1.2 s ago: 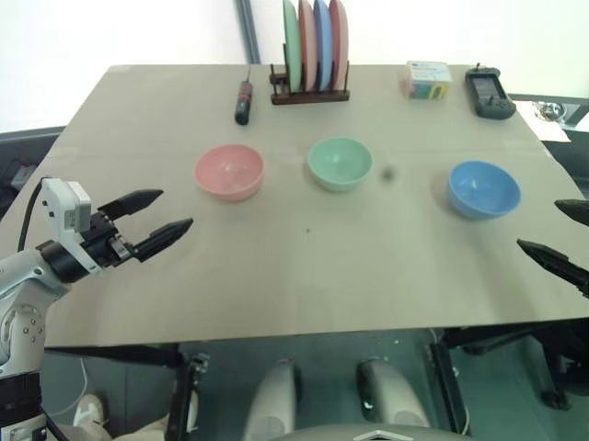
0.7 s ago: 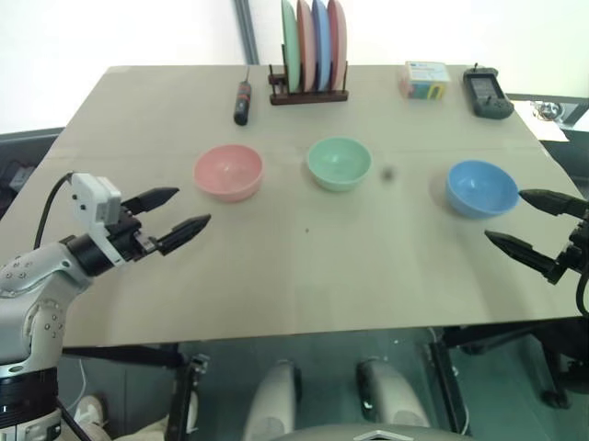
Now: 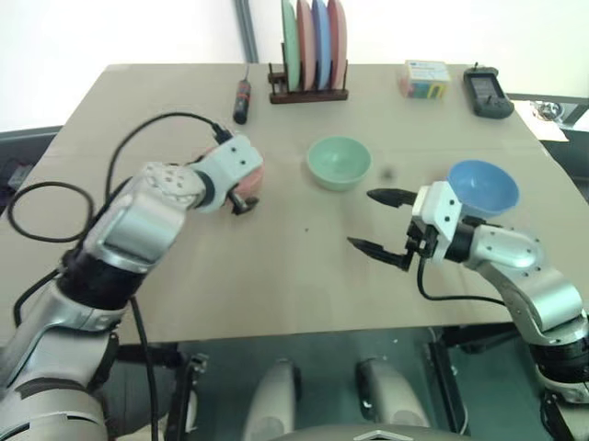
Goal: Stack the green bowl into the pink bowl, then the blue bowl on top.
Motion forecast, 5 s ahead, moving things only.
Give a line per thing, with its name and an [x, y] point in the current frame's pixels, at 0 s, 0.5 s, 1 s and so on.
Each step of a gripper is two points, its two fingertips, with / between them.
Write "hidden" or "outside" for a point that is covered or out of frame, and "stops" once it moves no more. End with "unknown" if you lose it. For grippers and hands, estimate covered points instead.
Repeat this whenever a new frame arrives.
pink bowl: [229, 172] [232, 166] [291, 211] [306, 222] stops
green bowl: [340, 164] [340, 164] [340, 164] [340, 164] [340, 164] [337, 168] [323, 191] [309, 213] [306, 220] stops
blue bowl: [483, 189] [483, 189] [483, 189] [483, 189] [483, 189] [483, 189] [483, 189] [483, 189] [459, 183] [417, 171] [376, 160]
left gripper: [237, 170]/[259, 199] [247, 178]/[259, 193] [298, 232]/[303, 245] [279, 230]/[290, 250] [241, 212]/[260, 241] [213, 204]/[240, 241] [206, 212]/[227, 252] [198, 219]/[215, 262] [208, 218]/[221, 261] [220, 217]/[232, 260] [232, 215]/[242, 259]
right gripper: [366, 193]/[347, 238] [355, 189]/[335, 235] [377, 193]/[354, 236] [371, 182]/[354, 223] [356, 168]/[347, 207] [339, 173]/[338, 197] [322, 192]/[323, 220] [304, 212]/[307, 243] [318, 192]/[314, 232] [336, 186]/[327, 213] [354, 180]/[341, 195]

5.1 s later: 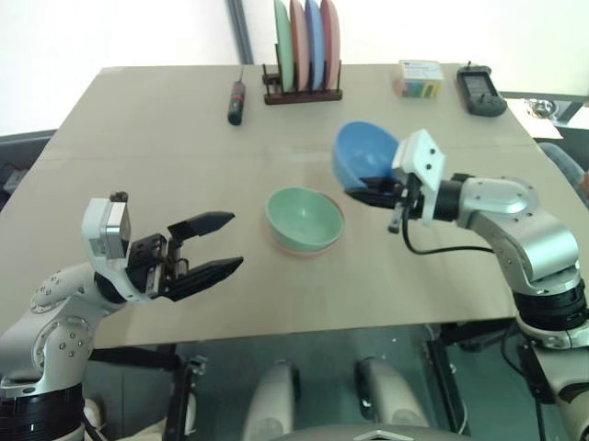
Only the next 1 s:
blue bowl: [368, 158] [325, 197] [313, 215]
left gripper: [235, 215]/[244, 259] [231, 220]/[249, 257] [228, 229]/[250, 263]
right gripper: [358, 179]/[343, 191] [329, 192]/[318, 227] [359, 194]/[348, 236]

